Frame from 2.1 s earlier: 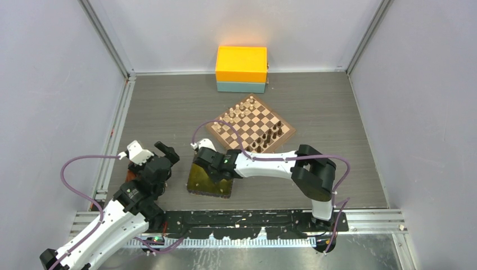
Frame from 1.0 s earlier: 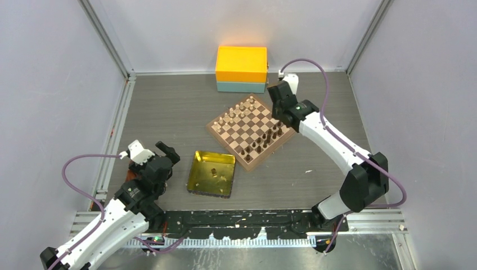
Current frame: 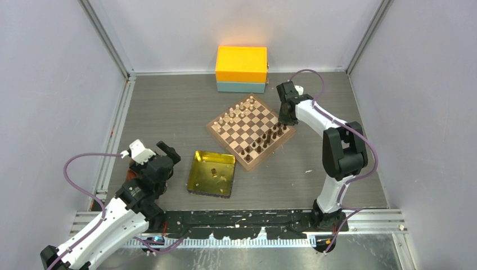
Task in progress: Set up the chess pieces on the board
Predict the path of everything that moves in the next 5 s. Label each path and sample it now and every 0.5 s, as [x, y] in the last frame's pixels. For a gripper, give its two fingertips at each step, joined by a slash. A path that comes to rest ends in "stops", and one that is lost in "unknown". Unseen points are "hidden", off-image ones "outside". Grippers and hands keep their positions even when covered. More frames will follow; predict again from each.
robot's right gripper: [285, 123]/[287, 124] [284, 123]/[286, 124] [284, 123]/[287, 124] [284, 124]/[287, 124] [285, 125]/[287, 125] [284, 126]/[288, 127] [285, 125]/[289, 126] [264, 122]/[269, 122] [230, 152]/[234, 149] [220, 168]/[224, 163] [215, 170]/[219, 163]

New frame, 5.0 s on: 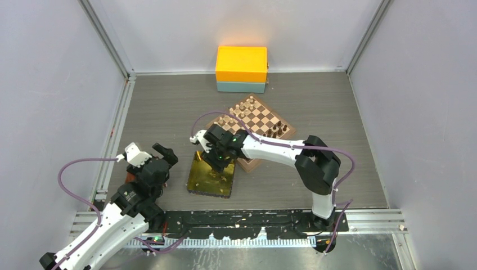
robot's right gripper: [215, 171]/[219, 164] [212, 174]/[216, 167] [212, 174]/[216, 167] [212, 174]/[215, 167] [211, 173]/[214, 167] [212, 173]/[214, 169] [212, 172]/[214, 169] [213, 170]/[214, 168] [214, 166]/[215, 165] [214, 159]/[215, 157] [232, 150]/[233, 149]

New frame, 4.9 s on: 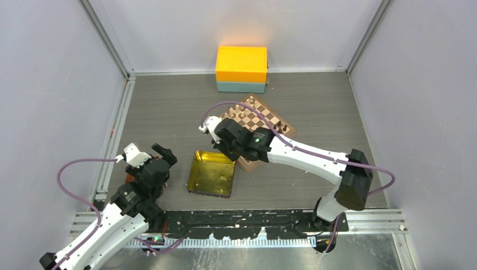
robot's right gripper: [227, 151]/[228, 150] [252, 145]/[253, 144] [251, 147]/[253, 146] [252, 149]/[254, 148] [253, 150]/[255, 149] [252, 151]/[253, 150] [252, 151]/[253, 150] [252, 152]/[254, 150] [250, 150]/[253, 147] [254, 134]/[259, 132] [281, 121]/[302, 122]

